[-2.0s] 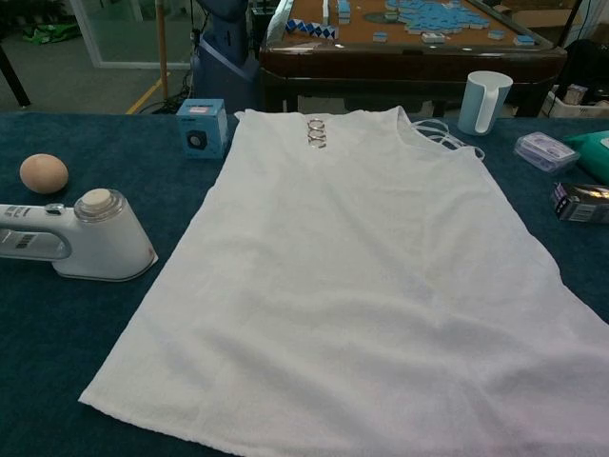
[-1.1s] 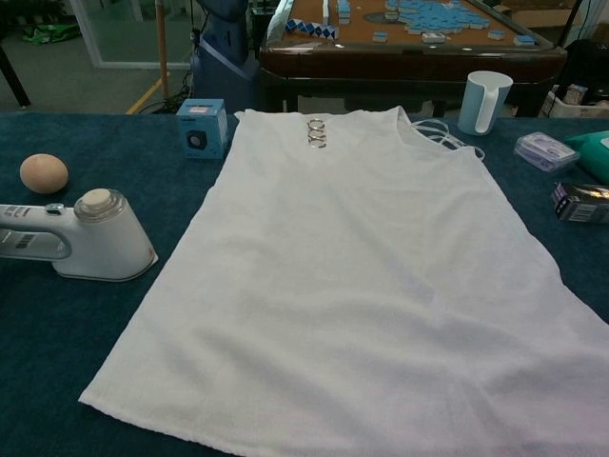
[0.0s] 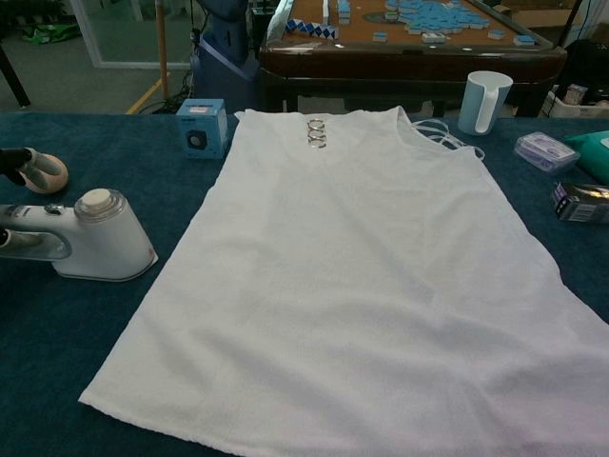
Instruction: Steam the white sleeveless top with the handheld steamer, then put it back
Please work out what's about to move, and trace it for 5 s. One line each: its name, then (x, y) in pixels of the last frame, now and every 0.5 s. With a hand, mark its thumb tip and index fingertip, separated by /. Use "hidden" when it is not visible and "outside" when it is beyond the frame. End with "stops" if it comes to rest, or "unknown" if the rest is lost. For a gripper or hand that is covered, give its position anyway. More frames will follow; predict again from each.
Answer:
white handheld steamer: (84, 236) (84, 236) (78, 235) (79, 234) (86, 232) (107, 219) (141, 191) (214, 211) (255, 253) (275, 249) (289, 263)
left robot hand: (40, 239)/(60, 172) (42, 240)/(77, 179) (48, 236)/(68, 193) (52, 234)/(69, 198) (60, 232)/(74, 196) (77, 218)/(87, 183) (108, 193)/(119, 157) (187, 210)/(193, 174) (228, 249)/(234, 214) (252, 251)/(254, 215) (265, 261)/(270, 227)
right robot hand: outside outside outside outside outside outside (607, 219)/(595, 180) (596, 272)/(490, 256) (560, 302)/(466, 287) (549, 314)/(457, 300) (551, 320)/(459, 305)

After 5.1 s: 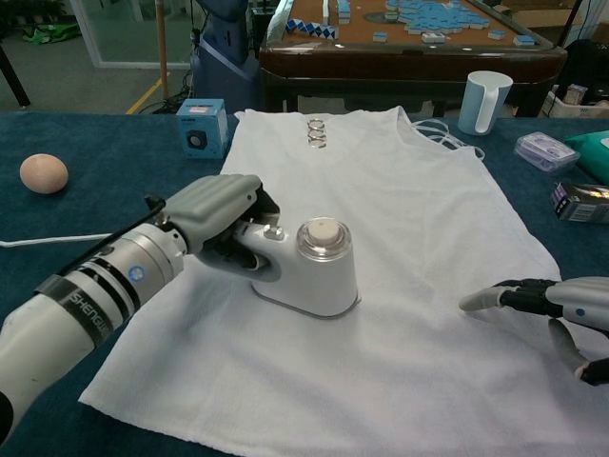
white handheld steamer: (292, 266) (272, 255) (248, 239) (267, 239) (268, 229) (238, 208) (292, 228) (285, 226) (245, 214) (219, 215) (184, 214)
left robot hand: (267, 263)/(273, 229) (247, 250)/(256, 218) (225, 234)/(233, 203) (244, 236)/(251, 203) (245, 227)/(253, 194) (216, 206)/(223, 175) (269, 228)/(276, 196) (263, 225)/(269, 194) (224, 213)/(230, 185) (197, 212)/(205, 183) (162, 207)/(171, 176)
right robot hand: (552, 321)/(460, 306) (554, 320)/(462, 304) (552, 324)/(462, 309) (554, 327)/(461, 312) (555, 328)/(462, 312) (552, 327)/(460, 311) (555, 328)/(462, 313) (557, 334)/(464, 318) (566, 334)/(470, 317) (573, 330)/(476, 311) (575, 308)/(478, 284)

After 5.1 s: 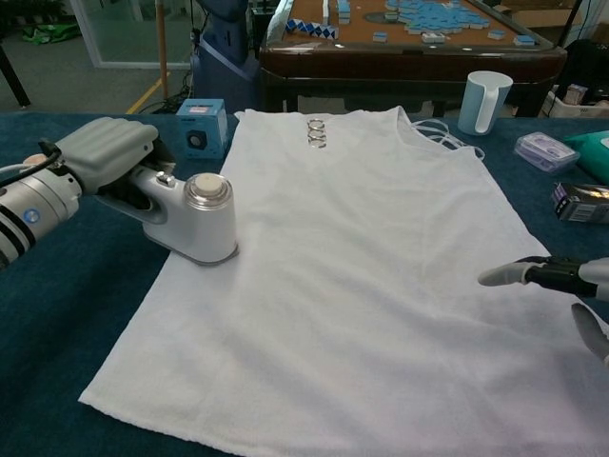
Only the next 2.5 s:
white handheld steamer: (179, 214) (116, 192) (86, 202) (82, 217) stops
left robot hand: (157, 207)/(167, 175) (88, 192)/(95, 156) (58, 205)/(64, 170) (52, 222)/(69, 175) (37, 230)/(70, 150) (19, 233)/(42, 141)
right robot hand: (575, 306)/(479, 281) (590, 179)/(523, 120) (607, 97)/(563, 29) (607, 95)/(580, 19) outside outside

